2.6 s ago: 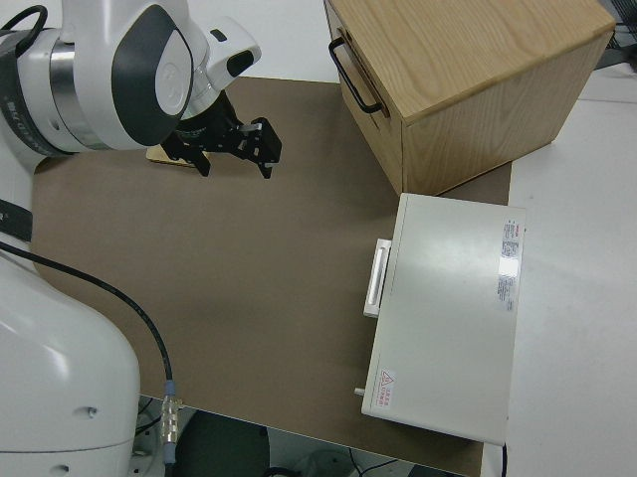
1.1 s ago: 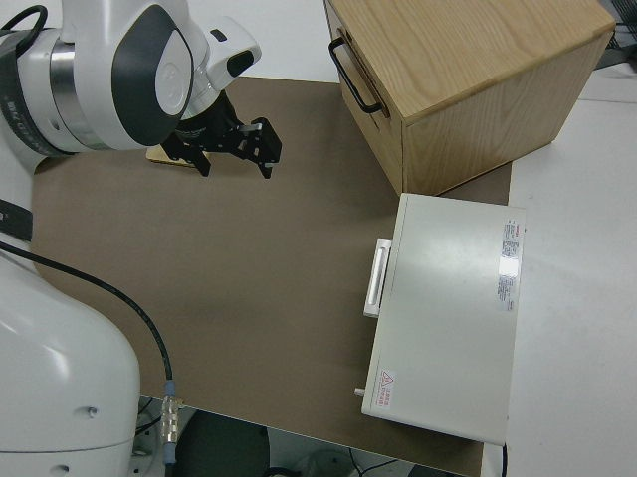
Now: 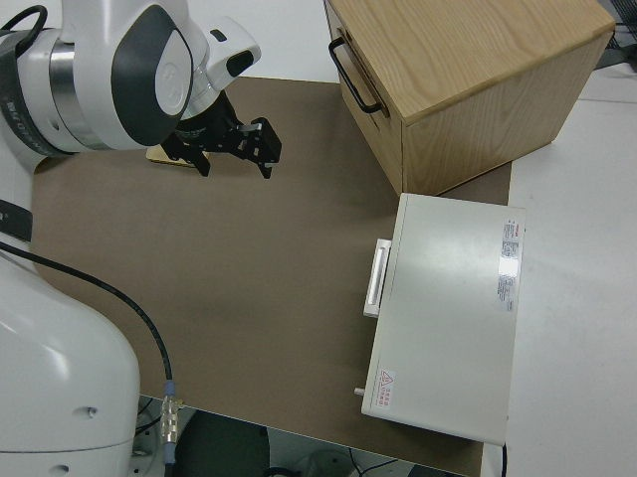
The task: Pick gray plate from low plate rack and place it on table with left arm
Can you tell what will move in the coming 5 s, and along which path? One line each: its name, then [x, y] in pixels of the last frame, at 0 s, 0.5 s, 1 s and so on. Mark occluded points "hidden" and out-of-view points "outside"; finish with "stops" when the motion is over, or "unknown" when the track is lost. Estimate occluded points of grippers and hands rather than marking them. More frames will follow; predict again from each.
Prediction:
gray plate: hidden hidden hidden hidden hidden [25, 251] [28, 254] [32, 258] [36, 262] stops

